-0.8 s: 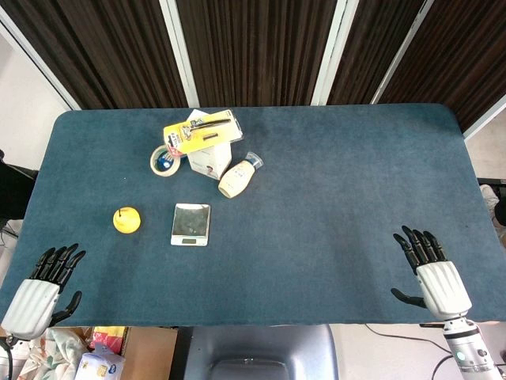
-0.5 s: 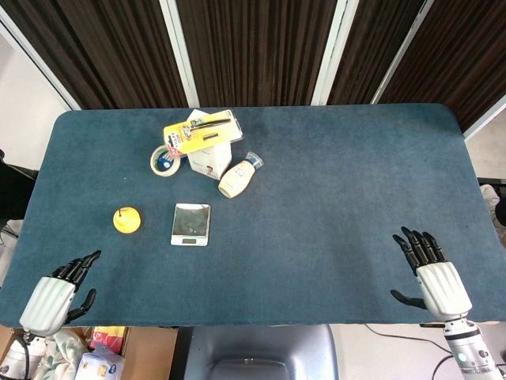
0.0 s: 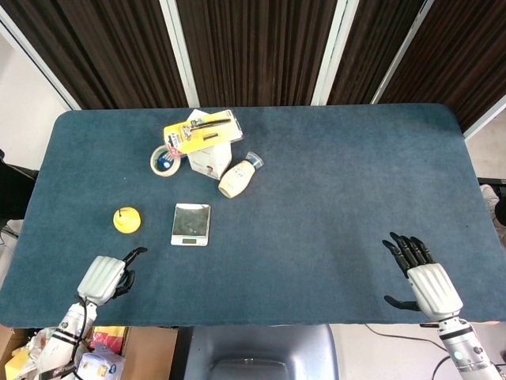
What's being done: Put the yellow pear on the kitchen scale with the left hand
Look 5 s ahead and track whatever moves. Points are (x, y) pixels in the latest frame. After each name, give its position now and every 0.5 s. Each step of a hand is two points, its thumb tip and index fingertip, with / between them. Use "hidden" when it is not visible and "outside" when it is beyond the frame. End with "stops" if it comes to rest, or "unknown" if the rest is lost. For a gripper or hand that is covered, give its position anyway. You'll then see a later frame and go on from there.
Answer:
left hand: (133, 272)/(147, 249) (167, 263)/(177, 237) (167, 263)/(177, 238) (167, 263)/(177, 240) (166, 263)/(176, 240) (167, 263)/(177, 240) (167, 257)/(176, 230) (145, 239)/(146, 206) (128, 227)/(124, 190) (129, 225)/(126, 195) (132, 224)/(130, 203)

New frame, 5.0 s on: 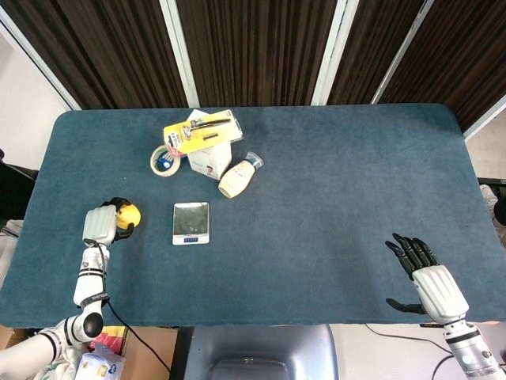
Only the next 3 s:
yellow pear: (127, 216) (159, 208) (177, 211) (182, 218) (185, 216) stops
left hand: (132, 224)/(130, 203) (163, 218)/(162, 195) (180, 222)/(182, 199) (185, 228)/(187, 202) (186, 230)/(186, 196) (176, 227)/(175, 186) (118, 253)/(110, 211)
right hand: (386, 300)/(386, 242) (385, 301)/(385, 243) (387, 301)/(386, 244) (388, 302)/(388, 244) (388, 302)/(388, 244) (391, 302)/(391, 244) (396, 300)/(398, 241)

